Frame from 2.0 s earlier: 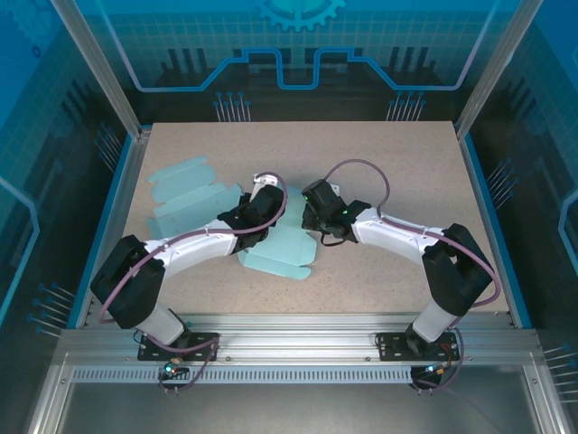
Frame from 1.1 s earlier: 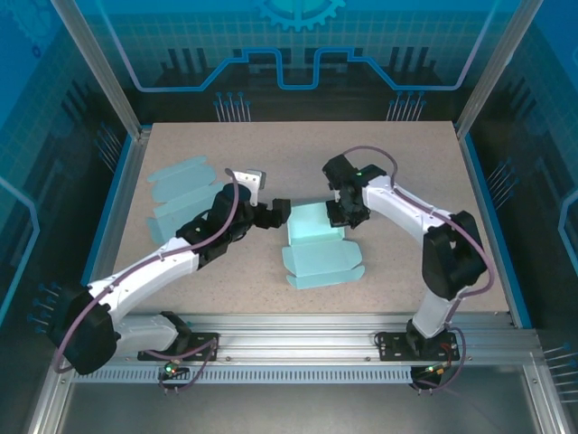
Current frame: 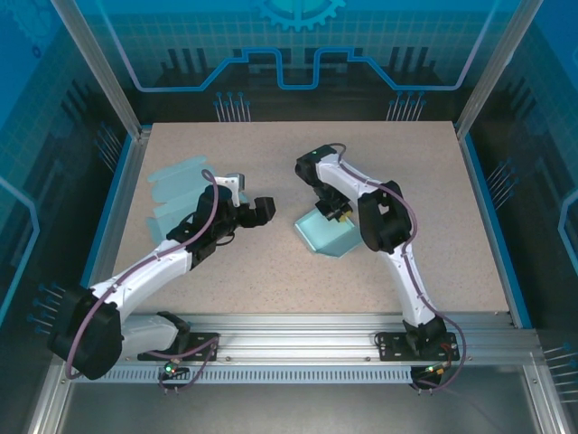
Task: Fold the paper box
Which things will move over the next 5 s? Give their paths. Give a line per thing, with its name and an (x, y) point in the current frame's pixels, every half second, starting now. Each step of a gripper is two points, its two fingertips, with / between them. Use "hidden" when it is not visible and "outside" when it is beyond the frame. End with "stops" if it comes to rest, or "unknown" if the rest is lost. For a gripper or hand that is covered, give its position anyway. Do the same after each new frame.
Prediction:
light teal paper box: (329, 231) (325, 226) (319, 231) (319, 231) (319, 231) (319, 231) (322, 227) (326, 222) (330, 216) stops
robot's left gripper: (242, 203)/(270, 201) (238, 204)/(266, 202) (235, 205)/(264, 202) (231, 208)/(261, 205) (239, 217)/(268, 220) (254, 218)/(279, 224) (269, 238)/(293, 245) (303, 252)/(325, 263) (295, 216)/(315, 227) (275, 190)/(294, 200) (290, 186)/(306, 197)
robot's right gripper: (345, 219)/(347, 217) (342, 218)/(350, 210) (329, 218)/(351, 197) (313, 188)/(341, 167) (351, 210)/(389, 200) (377, 241)/(411, 251) (349, 237)/(372, 248) (345, 194)/(362, 204) (381, 195)/(403, 205) (373, 223)/(403, 231) (361, 224)/(390, 230)

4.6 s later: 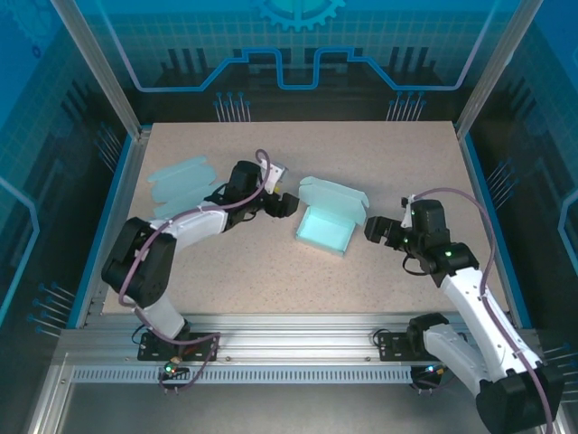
light teal paper box: (331, 215) (331, 215) (331, 215) (329, 212) (328, 208) (326, 203) (322, 199) (318, 195) (318, 199) (319, 203) (318, 207)
robot's left gripper: (278, 190)/(297, 200) (292, 186)/(307, 197) (299, 181)/(310, 190) (302, 185)/(307, 189) (305, 195)/(306, 196) (302, 188)/(304, 189) (300, 184)/(300, 184) (298, 181)/(299, 181) (295, 190)/(296, 190) (295, 199)/(296, 199) (298, 205)/(299, 205)
robot's right gripper: (371, 225)/(400, 232) (358, 222)/(388, 226) (358, 207)/(369, 207) (358, 208)/(367, 209) (355, 207)/(359, 207) (356, 201)/(357, 201) (351, 191)/(353, 191) (342, 187)/(347, 187) (339, 191)/(343, 191) (339, 197)/(343, 197) (341, 205)/(345, 205)

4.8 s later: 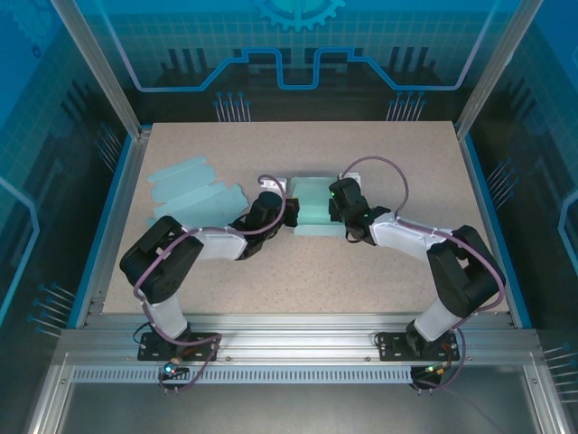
light teal paper box: (318, 206) (319, 209) (321, 217) (322, 223) (322, 224) (322, 224) (324, 227) (326, 230) (329, 233) (335, 235) (336, 239)
robot's left gripper: (296, 201)/(296, 201) (299, 207)/(299, 207) (301, 211)/(301, 211) (300, 221)/(301, 221) (302, 222)/(303, 222) (303, 222)/(304, 222) (303, 226)/(303, 226) (303, 236)/(303, 236) (305, 237)/(306, 238) (306, 238)/(311, 240) (299, 241)/(313, 247)
robot's right gripper: (339, 202)/(343, 202) (341, 206)/(345, 206) (341, 216)/(345, 216) (343, 222)/(347, 222) (346, 223)/(347, 223) (346, 224)/(347, 223) (347, 225)/(347, 225) (338, 232)/(350, 230) (344, 237)/(371, 233) (350, 233)/(385, 230) (358, 216)/(394, 216)

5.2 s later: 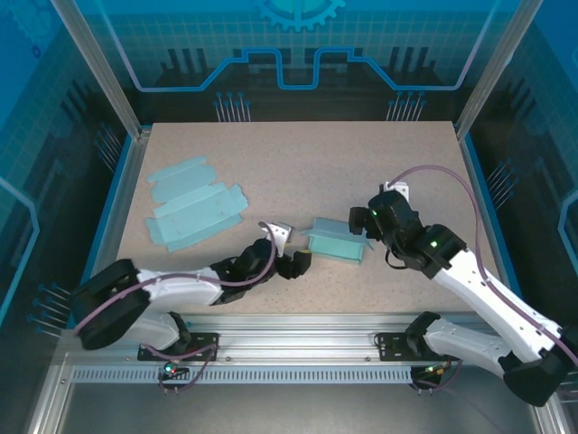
light teal paper box: (336, 241) (336, 241) (336, 241) (336, 242) (335, 243) (335, 243) (333, 243) (332, 242) (331, 240) (336, 234) (342, 224)
robot's left gripper: (287, 243)/(308, 252) (254, 224)/(285, 234) (281, 178)/(312, 185) (304, 210)/(331, 223) (294, 224)/(318, 235) (296, 227)/(317, 235) (288, 225)/(307, 229) (289, 229)/(307, 231) (270, 222)/(289, 222) (261, 222)/(280, 221) (261, 222)/(280, 221)
robot's right gripper: (359, 213)/(396, 216) (355, 213)/(389, 220) (355, 226)/(387, 234) (356, 238)/(387, 247) (354, 243)/(383, 252) (352, 243)/(378, 251) (349, 236)/(377, 246) (341, 250)/(365, 249) (322, 263)/(344, 245) (323, 264)/(342, 246) (331, 246)/(341, 238)

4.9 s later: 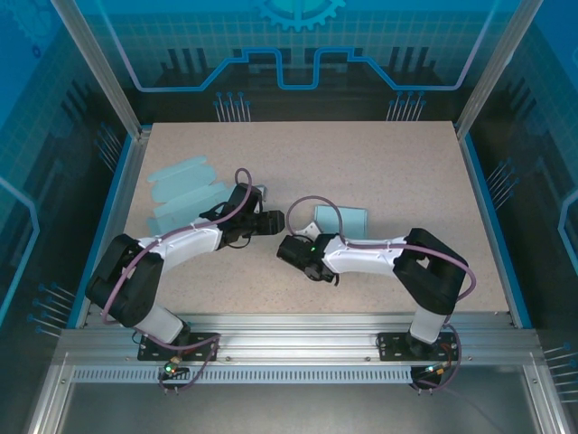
light teal paper box: (340, 226) (346, 213) (347, 214) (357, 209) (351, 212) (328, 226) (318, 230) (313, 233) stops
robot's left gripper: (261, 222)/(280, 221) (260, 220)/(279, 219) (259, 221)/(278, 220) (258, 221)/(278, 220) (255, 217)/(275, 216) (244, 215)/(264, 214) (248, 219)/(267, 219) (264, 197)/(279, 204) (276, 187)/(284, 201) (284, 197)/(288, 209) (290, 205)/(292, 212)
robot's right gripper: (331, 250)/(342, 241) (328, 238)/(343, 228) (327, 238)/(342, 228) (347, 219)/(347, 219) (336, 217)/(336, 217) (323, 224)/(324, 224) (317, 220)/(318, 219) (312, 225)/(322, 215) (310, 219)/(323, 208) (328, 226)/(354, 215) (337, 239)/(354, 237)

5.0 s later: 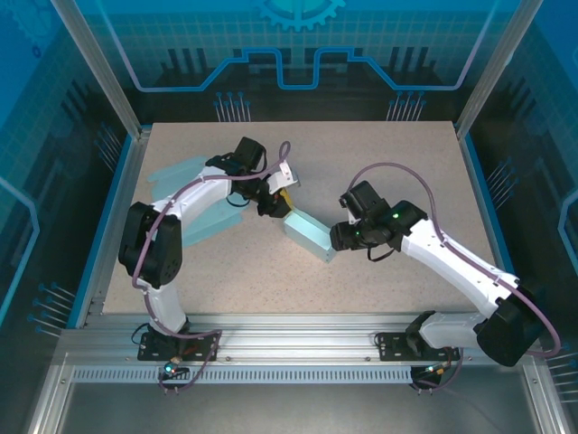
light teal paper box: (312, 233) (318, 229) (317, 224) (317, 222) (317, 221) (318, 220) (316, 219) stops
robot's left gripper: (290, 205)/(292, 212) (291, 212)/(291, 212) (289, 212)/(289, 212) (290, 211)/(290, 212) (289, 211)/(289, 211) (290, 209)/(290, 209) (290, 203)/(290, 203) (282, 200)/(289, 206) (273, 195)/(281, 201) stops
robot's right gripper: (337, 240)/(354, 237) (337, 235)/(350, 233) (349, 222)/(362, 220) (346, 211)/(360, 207) (341, 205)/(350, 201) (345, 203)/(346, 203) stops

